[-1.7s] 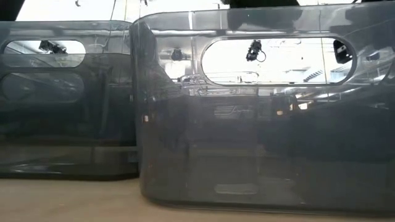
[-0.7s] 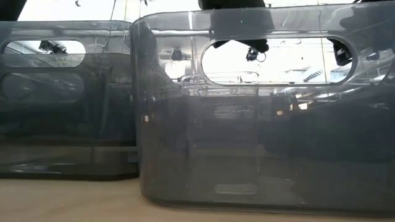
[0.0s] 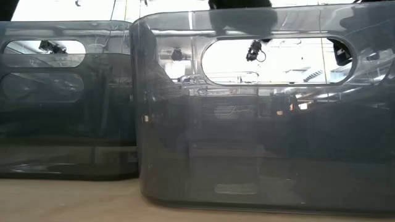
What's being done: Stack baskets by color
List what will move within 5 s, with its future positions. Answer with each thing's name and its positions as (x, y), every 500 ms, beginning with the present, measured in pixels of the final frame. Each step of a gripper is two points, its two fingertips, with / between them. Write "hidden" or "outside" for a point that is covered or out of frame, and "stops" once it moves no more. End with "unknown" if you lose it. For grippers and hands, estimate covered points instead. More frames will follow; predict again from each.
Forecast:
smoky gray plastic bin: (272, 108) (274, 107) (277, 105) (281, 104) (281, 104) (247, 72) (156, 8) (96, 28) (73, 40) (71, 47) (68, 52)
nested pair of smoky gray bins: (79, 102) (79, 102) (79, 102) (79, 102) (79, 102) (79, 102) (79, 102) (77, 102) (69, 99) (62, 97) (60, 96)
robot's left gripper: (264, 42)/(268, 31) (238, 92)/(243, 89) (229, 109)/(232, 109) (233, 84)/(236, 80) (219, 120)/(221, 121) (219, 81)/(219, 81) (164, 23)/(164, 23) (133, 42)/(133, 42) (134, 41)/(134, 41) (126, 68)/(124, 67) (131, 79)/(118, 71)
robot's right gripper: (339, 27)/(325, 38) (339, 25)/(325, 36) (338, 22)/(324, 33) (338, 22)/(324, 33) (338, 21)/(324, 33) (338, 21)/(324, 33) (338, 20)/(324, 32) (338, 18)/(324, 30) stops

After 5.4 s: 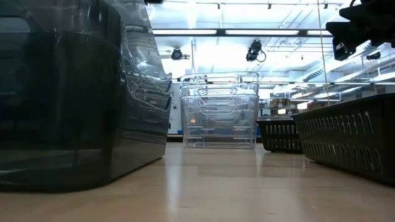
smoky gray plastic bin: (65, 52) (65, 52) (65, 52) (65, 52) (65, 53) (69, 59) (73, 66) (73, 72) (72, 76) (71, 79) (71, 79)
nested pair of smoky gray bins: (60, 96) (60, 96) (60, 96) (60, 96) (62, 97) (68, 101) (73, 103) stops
robot's left gripper: (134, 59)/(123, 51) (139, 22)/(131, 14) (124, 9)/outside outside outside outside outside outside outside outside outside
robot's right gripper: (338, 16)/(324, 28) (338, 16)/(324, 28) (338, 16)/(324, 28) (338, 16)/(324, 28) (338, 16)/(324, 28) (338, 16)/(324, 28) (338, 16)/(324, 28) (338, 16)/(324, 28) (338, 16)/(324, 28) (338, 16)/(324, 28) (338, 6)/(324, 20)

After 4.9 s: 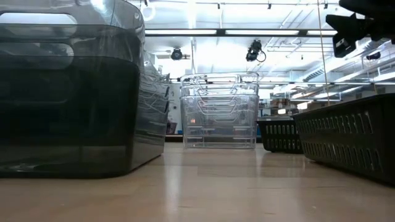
black slotted basket: (290, 136) (290, 136) (290, 136) (290, 136) (290, 136) (290, 136) (291, 136) (291, 136) (291, 136) (300, 128) (314, 67)
robot's left gripper: outside outside (108, 9)/(107, 8) (103, 24)/(103, 24) (102, 21)/(101, 19) stops
robot's right gripper: (338, 7)/(324, 21) (336, 10)/(323, 25) (329, 20)/(318, 35) (306, 36)/(299, 49) (300, 32)/(291, 48) (292, 104)/(290, 108) (285, 122)/(286, 121) (295, 138)/(295, 136) (298, 138)/(298, 138) (308, 125)/(307, 125) (324, 55)/(324, 55)

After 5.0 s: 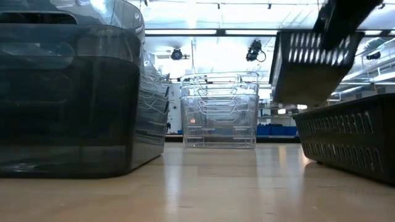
black slotted basket: (314, 67) (335, 72) (356, 77) (356, 99) (343, 131) stops
black slotted basket: (367, 138) (365, 138) (364, 138) (355, 138) (343, 137) stops
black slotted basket: hidden hidden hidden hidden hidden hidden hidden hidden (380, 97) (360, 55) (352, 62)
robot's right gripper: (324, 55)/(324, 55) outside outside outside (348, 76)/(326, 92) (365, 68)/(345, 75) (381, 114)/(358, 113) (385, 137)/(365, 136) (359, 104)/(358, 104) (312, 42)/(311, 42) (291, 60)/(290, 59)

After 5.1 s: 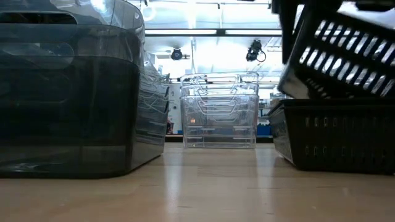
black slotted basket: (352, 67) (351, 104) (350, 126) stops
robot's left gripper: (102, 21)/(101, 19) (102, 21)/(101, 20) (102, 21)/(101, 19) (102, 40)/(101, 39) (101, 46)/(100, 46) stops
robot's right gripper: (290, 64)/(289, 64) (292, 104)/(286, 104) (304, 98)/(280, 96) (286, 70)/(266, 68) (274, 2)/(263, 13) (300, 3)/(291, 16) (309, 5)/(299, 18) outside/(302, 15) stops

